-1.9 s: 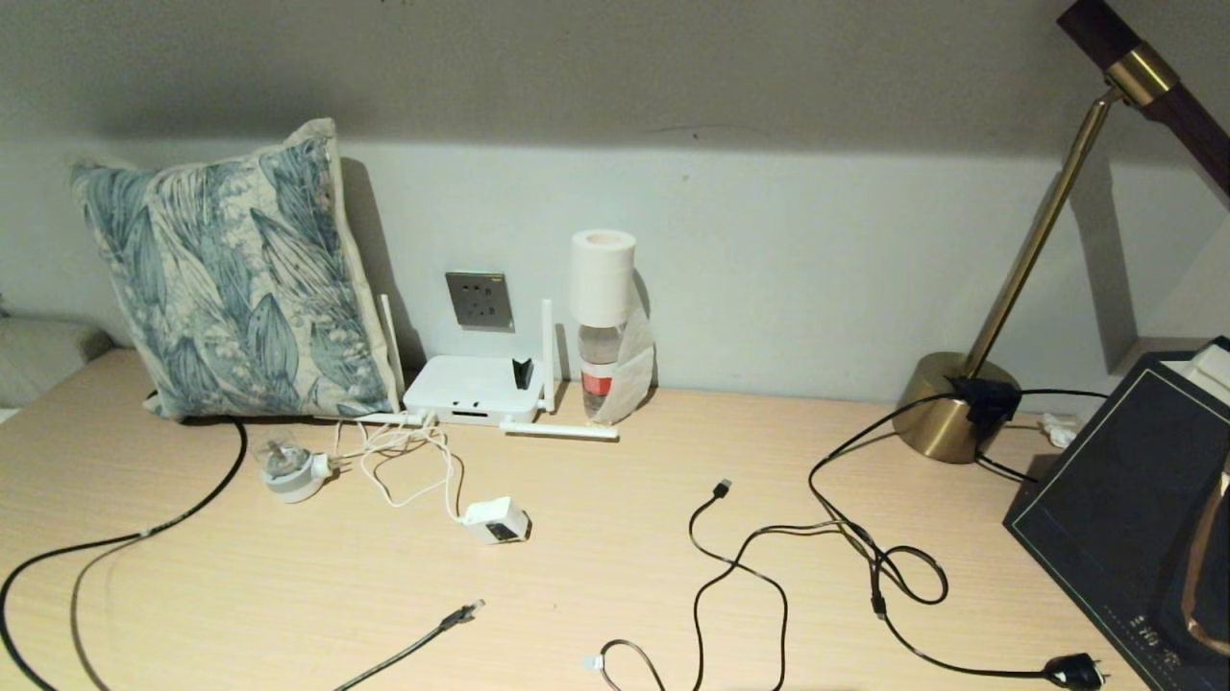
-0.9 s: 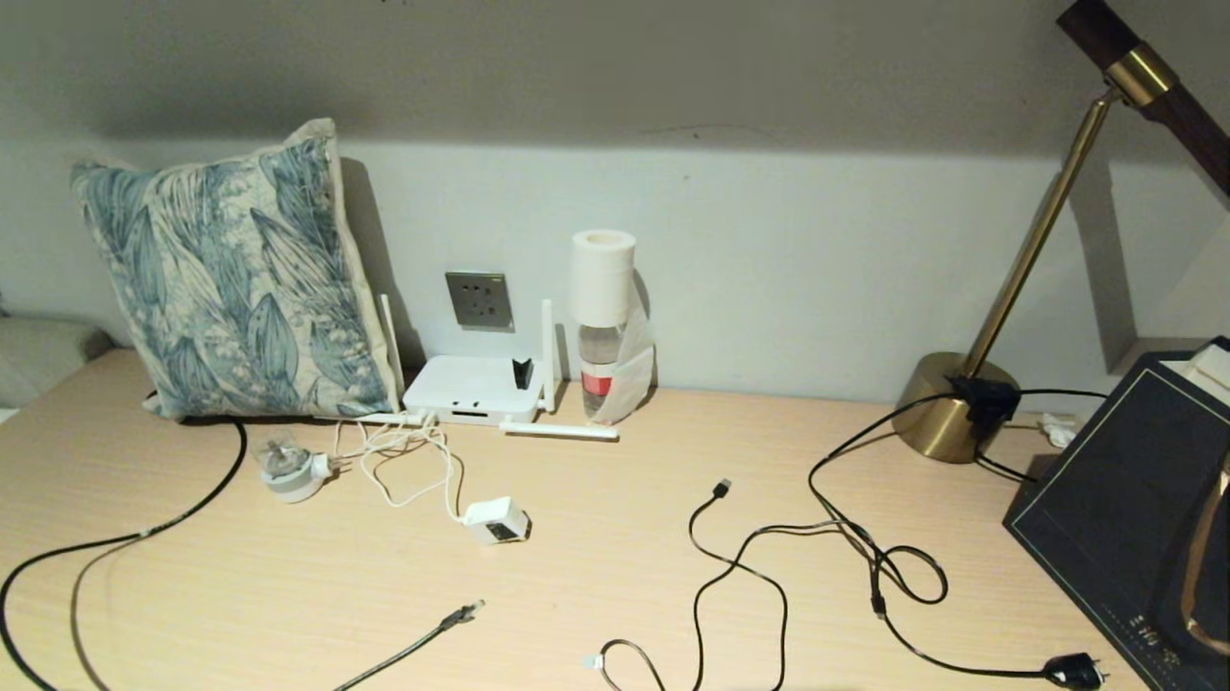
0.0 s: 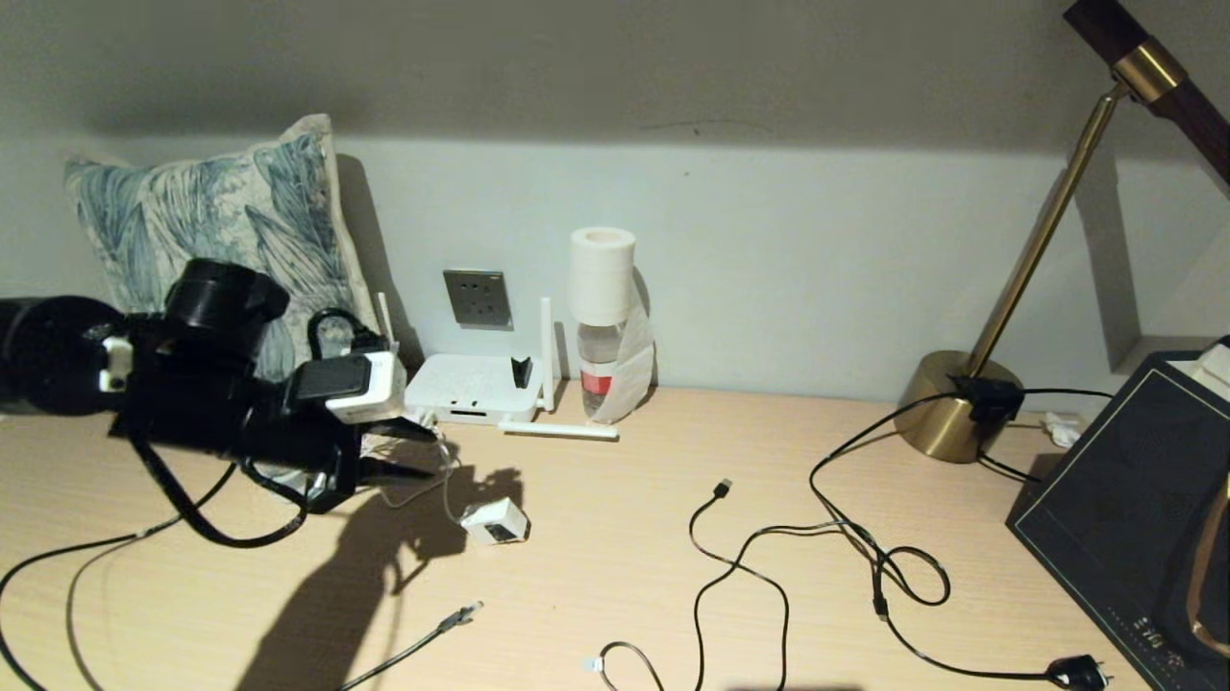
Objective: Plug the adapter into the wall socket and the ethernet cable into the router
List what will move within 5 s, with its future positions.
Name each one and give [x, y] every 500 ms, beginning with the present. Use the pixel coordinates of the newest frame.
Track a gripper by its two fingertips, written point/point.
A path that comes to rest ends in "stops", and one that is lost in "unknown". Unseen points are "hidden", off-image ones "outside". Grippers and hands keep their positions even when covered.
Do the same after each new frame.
robot's left gripper: [431, 445]/[430, 479] [460, 441]/[441, 511] [487, 454]/[466, 534] [490, 452]/[468, 538] [499, 458]/[479, 544] [503, 461]/[485, 544] [509, 474]/[490, 557] [510, 483]/[491, 564] stops

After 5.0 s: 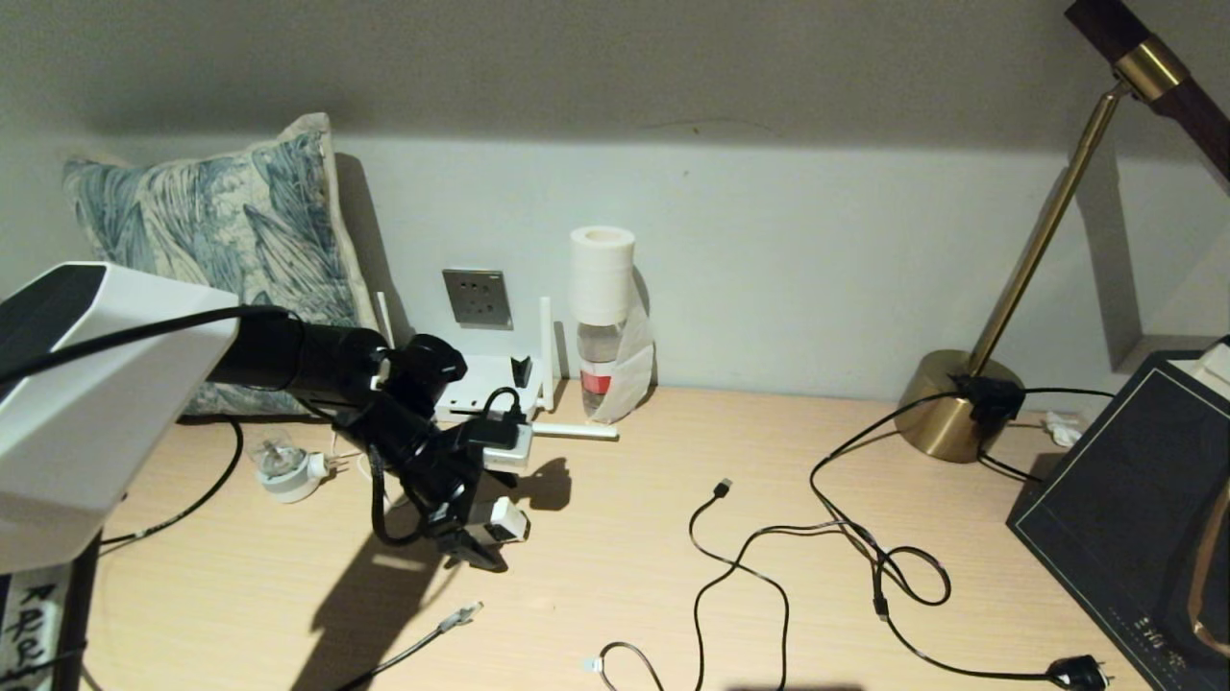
white power adapter: [496, 520] [496, 521] [493, 507] [460, 406] [406, 354] [410, 370] [425, 361] [437, 348] [445, 330] stops
robot's left gripper: [515, 489]/[499, 569] [510, 510]/[503, 547] [505, 520]/[501, 540] [461, 404]/[468, 423] [415, 358]/[428, 350] [409, 370]/[427, 367] [424, 340]/[443, 342] [443, 348]/[461, 350] [451, 324]/[468, 326] stops

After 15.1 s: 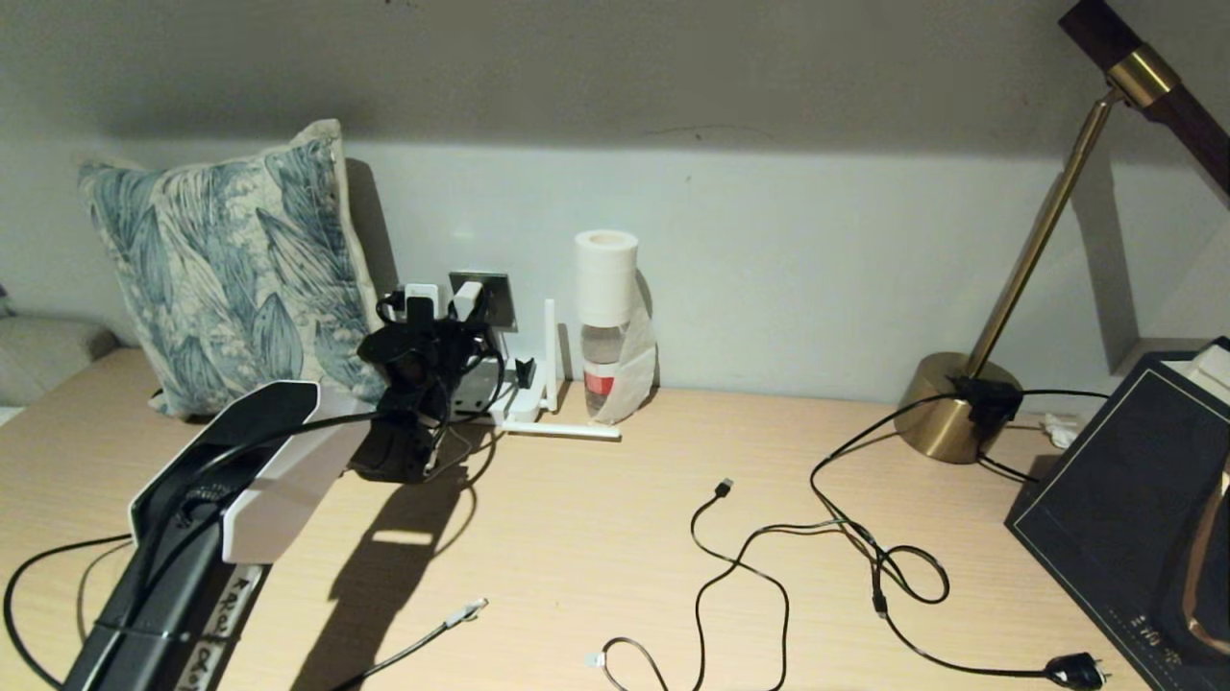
black ethernet cable: [154, 547] [154, 547] [154, 547] [154, 547] [154, 547] [154, 547] [154, 547] [154, 547] [154, 547] [159, 560] [163, 572]
robot's left gripper: [480, 310]/[496, 311] [469, 311]/[512, 316] [448, 311]/[506, 317] [419, 353]/[488, 366] [390, 438]/[446, 509] [421, 574]/outside [430, 584]/outside [437, 593]/outside [439, 600]/outside [435, 613]/[435, 689] [436, 645]/[436, 650]

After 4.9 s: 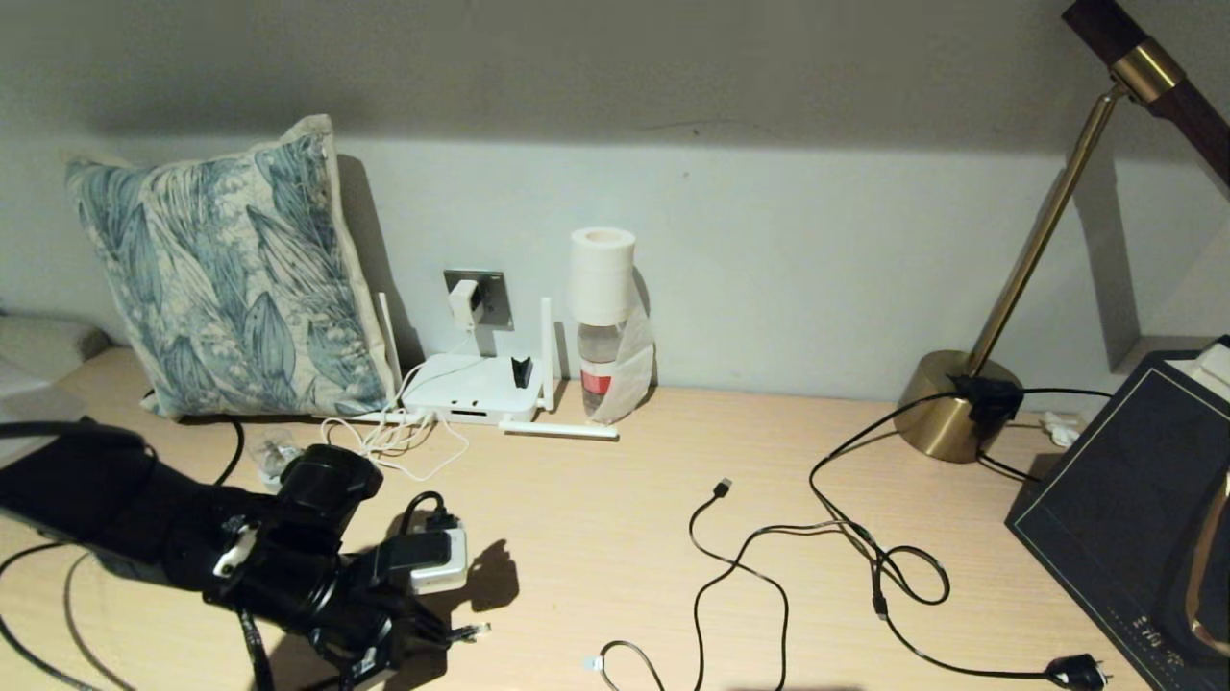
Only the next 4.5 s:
black ethernet cable: [163, 572] [165, 575] [174, 585] [201, 575] [265, 523] [327, 494] [353, 491] [362, 491] [376, 492] [381, 493]
robot's left gripper: [436, 645]/[436, 650] [438, 637]/[438, 642] [427, 645]/[426, 652] [422, 595]/[421, 602] [530, 425]/[530, 431] [622, 390]/[622, 396] [639, 393]/[640, 400] [646, 400]/[646, 407] [660, 396]/[660, 403] [665, 405]/[665, 413]
robot's right gripper: outside outside outside outside [1151, 479]/[1152, 478] [865, 345]/[882, 365] [744, 343]/[776, 367] [682, 367]/[730, 385] [669, 377]/[722, 394] [668, 375]/[722, 392]

